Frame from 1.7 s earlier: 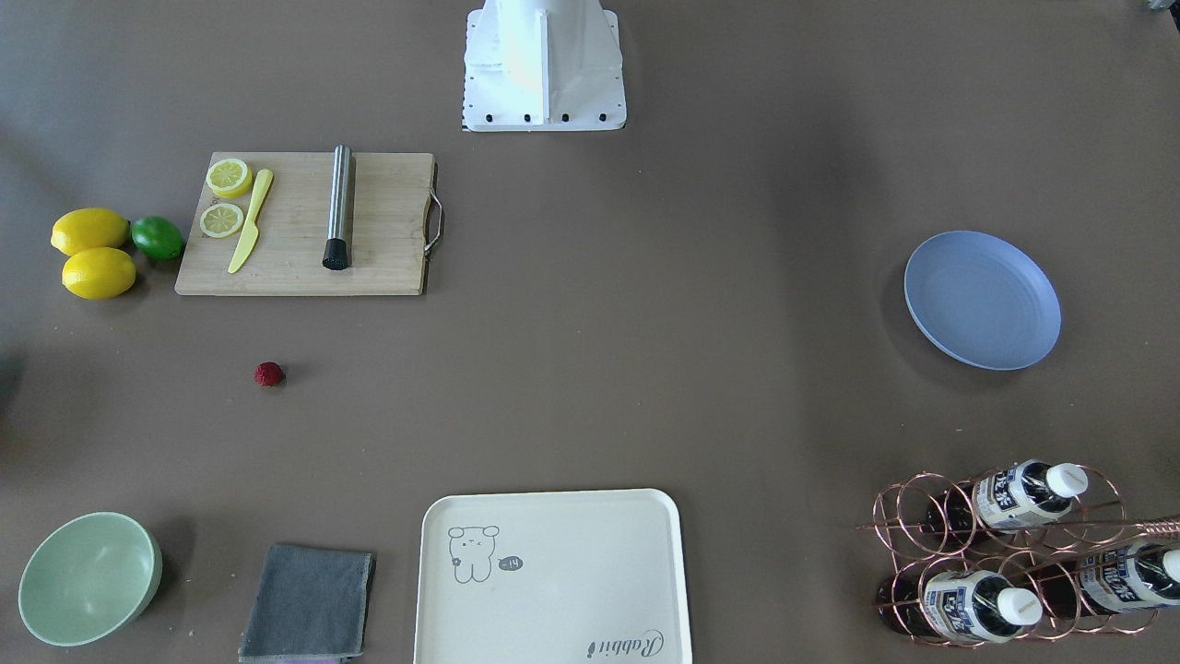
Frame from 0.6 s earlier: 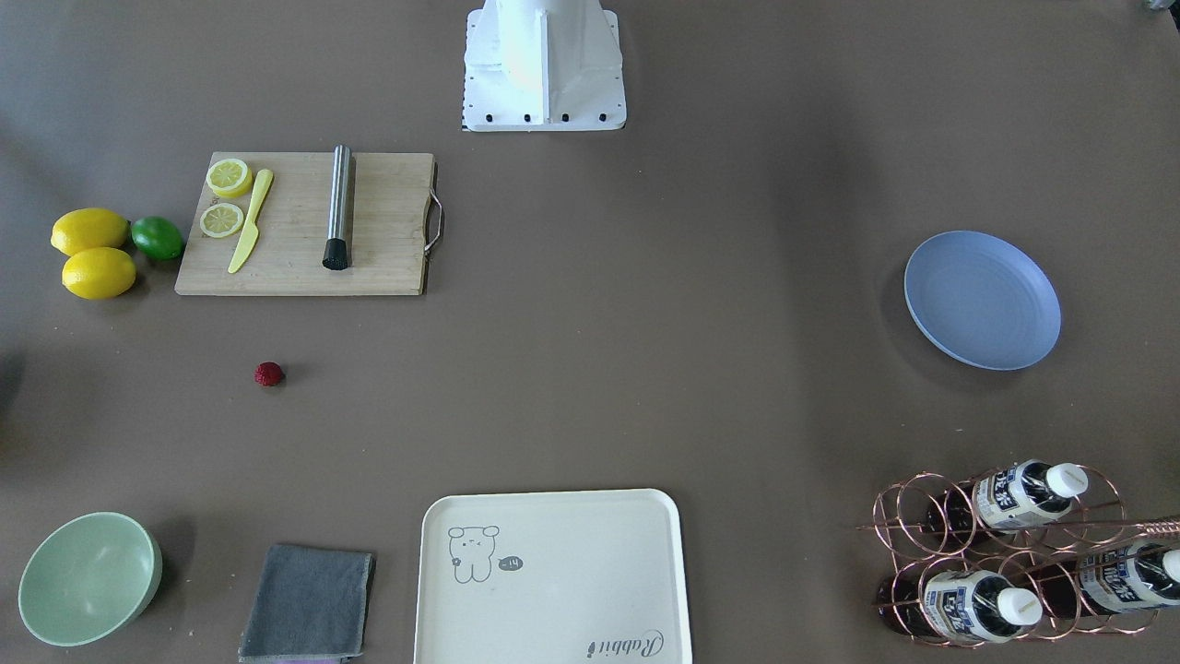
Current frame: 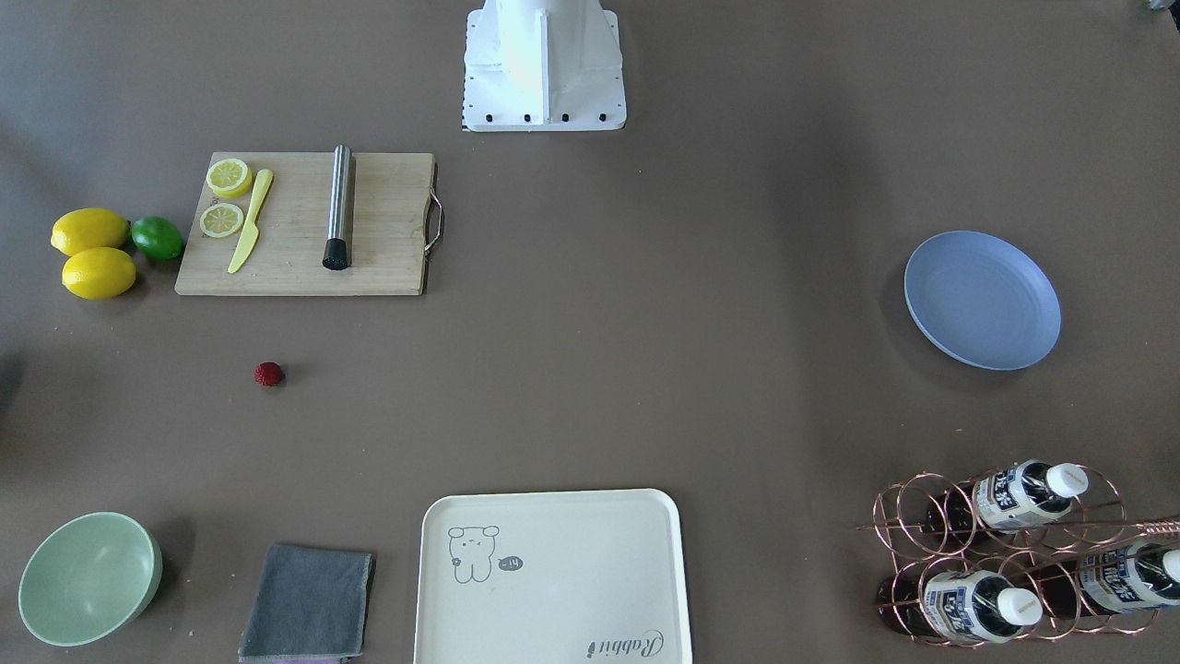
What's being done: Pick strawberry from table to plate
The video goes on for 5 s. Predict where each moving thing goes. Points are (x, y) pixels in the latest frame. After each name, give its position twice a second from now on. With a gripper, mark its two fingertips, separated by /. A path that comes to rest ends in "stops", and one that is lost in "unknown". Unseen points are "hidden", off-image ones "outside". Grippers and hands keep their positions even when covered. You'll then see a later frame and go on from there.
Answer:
robot's left gripper: outside outside outside outside outside outside outside outside outside/(1178, 234) (1155, 277)/(1101, 265) (1108, 297)/(1054, 287)

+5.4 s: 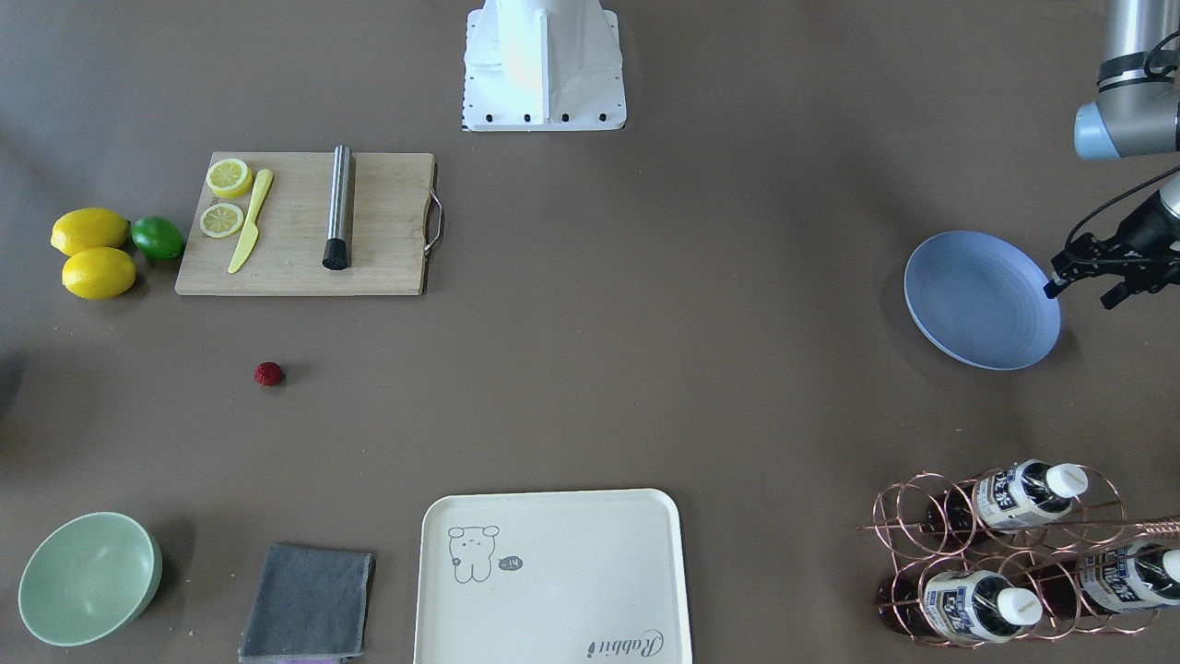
blue plate: (983, 301) (984, 301) (977, 296) (956, 289) (897, 278) (836, 267) (688, 267) (554, 268) (550, 272) stops
robot's left gripper: (1091, 313)/(1038, 302) (1071, 317)/(1034, 309) (1045, 312)/(1037, 310) (1025, 299)/(1022, 298) (1012, 289)/(1010, 289) (908, 275)/(906, 274) (755, 281)/(753, 281) (631, 265)/(628, 265) (608, 264)/(605, 264) (615, 272)/(612, 271) (651, 282)/(616, 279)
robot's right gripper: outside outside outside outside outside outside (7, 307)/outside (88, 325)/(15, 323) (171, 334)/(101, 329) (192, 333)/(123, 327) (209, 331)/(140, 325)

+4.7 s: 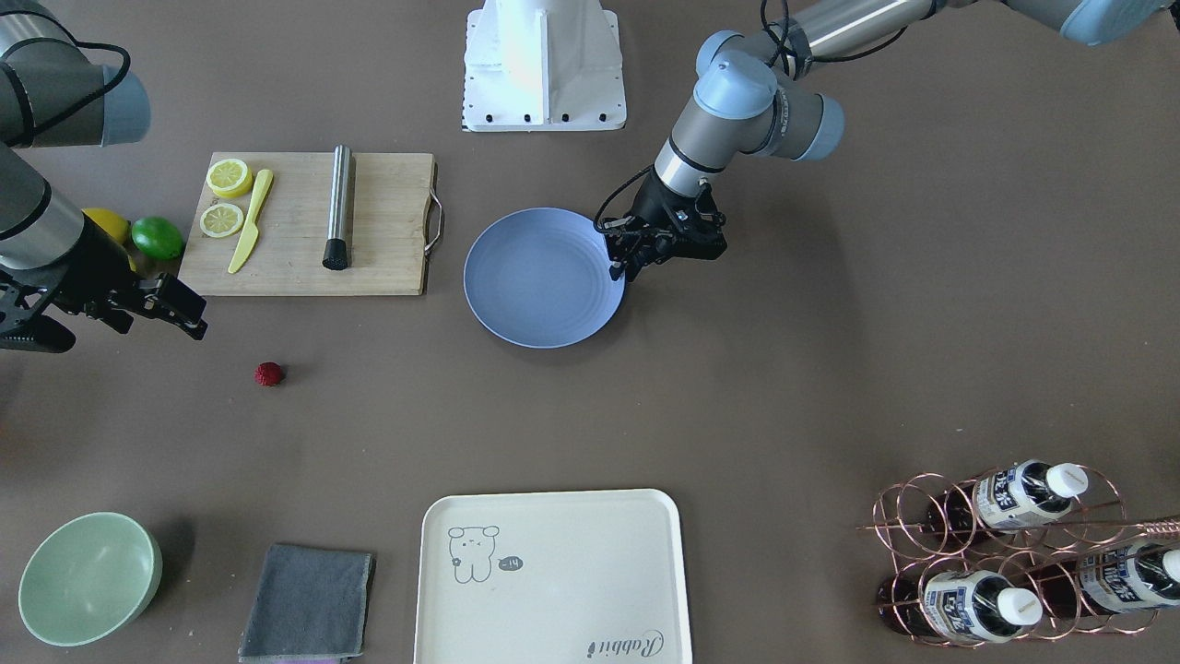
red strawberry: (269, 374) (269, 374) (269, 374) (269, 375) (269, 375) (269, 376) (304, 357) (377, 317) (450, 277) (498, 269) (524, 270)
robot's left gripper: (621, 275)/(615, 275) (678, 282)/(628, 278) (741, 278)/(685, 265) (759, 278)/(701, 263) (762, 280)/(704, 266) (762, 279)/(705, 265) (800, 291)/(741, 273) (916, 313)/(849, 283) (1017, 289)/(948, 263) (1095, 269)/(1026, 246) (1127, 267)/(1058, 245)
robot's right gripper: (198, 332)/(128, 326) (220, 336)/(151, 329) (271, 356)/(205, 349) (287, 363)/(222, 357) (294, 371)/(228, 364) (280, 375)/(257, 372) (296, 372)/(272, 369) (377, 319)/(354, 316) (461, 279)/(438, 278) (519, 266)/(496, 266) (545, 277)/(523, 277)

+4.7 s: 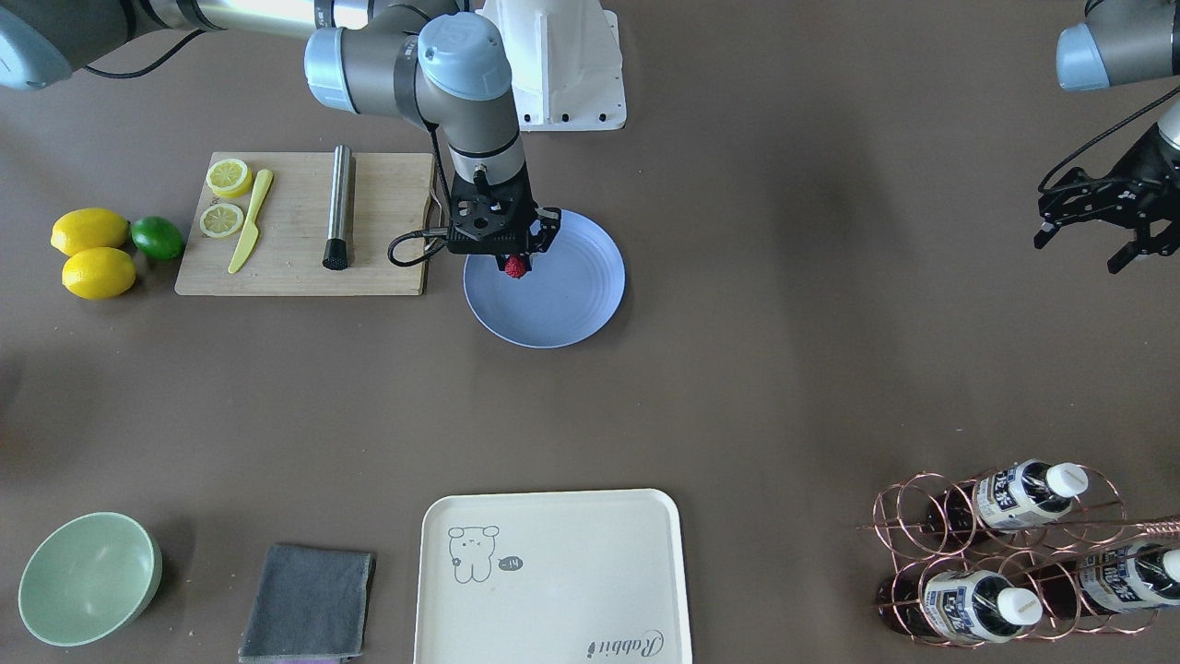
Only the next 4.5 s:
red strawberry: (516, 266) (529, 272) (542, 279) stops
robot's left gripper: (1116, 268)/(1047, 245) (1129, 268)/(1060, 245) (1131, 269)/(1063, 246) (1133, 269)/(1064, 247) outside/(1123, 237) outside outside stops
robot's right gripper: (530, 270)/(508, 270) (550, 282)/(529, 282) (556, 282)/(529, 283) (571, 274)/(510, 275) (448, 280)/(379, 282) (209, 291)/(130, 300) outside outside outside outside

